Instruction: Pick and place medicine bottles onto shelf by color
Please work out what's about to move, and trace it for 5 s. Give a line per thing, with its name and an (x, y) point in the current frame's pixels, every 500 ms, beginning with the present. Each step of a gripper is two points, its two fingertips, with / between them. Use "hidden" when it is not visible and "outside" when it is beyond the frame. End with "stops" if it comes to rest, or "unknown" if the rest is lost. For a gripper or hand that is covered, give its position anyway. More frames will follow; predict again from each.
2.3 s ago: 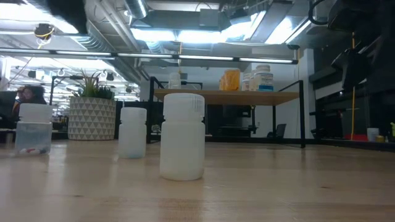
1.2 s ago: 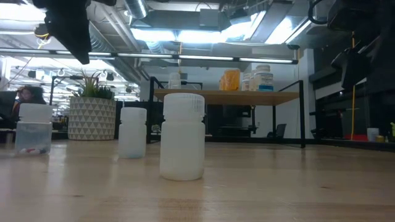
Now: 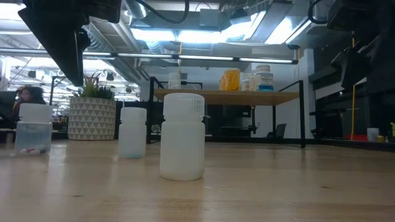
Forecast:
robot's left gripper: (80, 86)/(75, 82) (80, 86)/(75, 82) (64, 89)/(54, 85) (41, 87)/(23, 81) (41, 88)/(23, 83) (48, 87)/(30, 84) (52, 88)/(37, 84) (64, 88)/(52, 86) (63, 96)/(51, 96) (61, 97)/(48, 97) (60, 97)/(48, 97)

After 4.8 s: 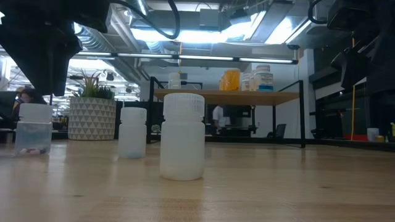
clear bottle with multicolored pills: (34, 129) (34, 129) (34, 129) (34, 129) (34, 129) (34, 129) (34, 129) (34, 129) (38, 121) (80, 83) (174, 50)
robot's left gripper: (60, 97)/(48, 97) (59, 97)/(47, 96) (52, 97)/(38, 97) (46, 111)/(31, 112) (50, 111)/(36, 111) (48, 111)/(34, 111) (47, 111)/(32, 112) (46, 121)/(31, 123) (43, 122)/(32, 123) (90, 60)/(86, 54) (172, 43)/(175, 39)

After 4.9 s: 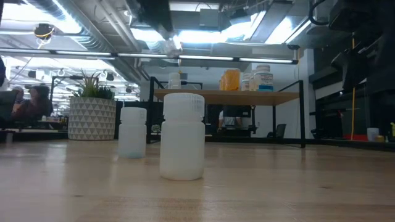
clear bottle with multicolored pills: (172, 47) (181, 65) (172, 70) (173, 75) (173, 76) stops
robot's left gripper: (168, 38)/(170, 33) (179, 59)/(181, 57) (169, 67)/(172, 65) (170, 76)/(173, 75) (171, 76)/(174, 75) (169, 76)/(173, 75) (172, 75)/(177, 74) (172, 52)/(177, 49) (154, 75)/(158, 75) (164, 76)/(168, 77) (151, 69)/(154, 69)
robot's right gripper: (381, 67)/(349, 90) (387, 74)/(353, 94) (387, 74)/(354, 94) (389, 76)/(355, 95) (390, 77)/(356, 96) stops

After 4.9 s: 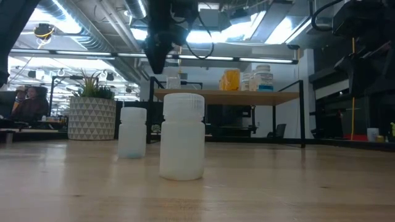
robot's left gripper: (156, 74)/(159, 74) (147, 33)/(149, 30) (89, 28)/(88, 24) (87, 73)/(81, 72) (131, 82)/(125, 82) (112, 83)/(106, 80) (103, 71)/(97, 66) (104, 55)/(98, 51) (104, 58)/(97, 54) stops
robot's right gripper: (392, 79)/(357, 97) (387, 76)/(357, 96) (382, 73)/(357, 96) (338, 47)/(328, 77) (327, 46)/(321, 75) (324, 47)/(317, 74) (319, 49)/(313, 74) (313, 52)/(308, 73) outside/(275, 21) outside/(210, 2) (154, 10)/(165, 33)

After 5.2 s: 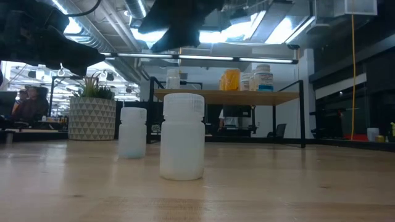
small white bottle: hidden hidden hidden hidden hidden (148, 53) (191, 34) (203, 63) (200, 83) stops
robot's right gripper: (140, 33)/(153, 52) (126, 99)/(142, 104) (128, 115)/(145, 116) (129, 120)/(145, 120) (127, 116)/(135, 118) (142, 35)/(149, 41) (185, 12)/(191, 15) (203, 60)/(208, 61) (198, 77)/(203, 79) stops

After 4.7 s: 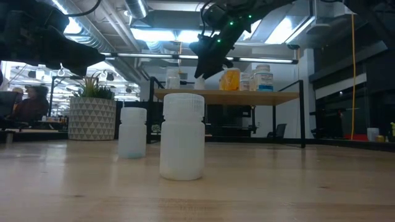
white bottle with blue pills: (132, 133) (132, 133) (132, 133) (132, 133) (132, 133) (132, 133) (132, 133) (132, 133) (134, 132) (154, 91) (186, 23)
robot's right gripper: (197, 77)/(204, 79) (194, 65)/(201, 68) (163, 11)/(168, 26) outside outside/(92, 19) (106, 47)/(126, 68) (129, 106)/(147, 111) (120, 109)/(139, 114) (123, 120)/(138, 122) (116, 83)/(127, 88) (180, 14)/(187, 17)

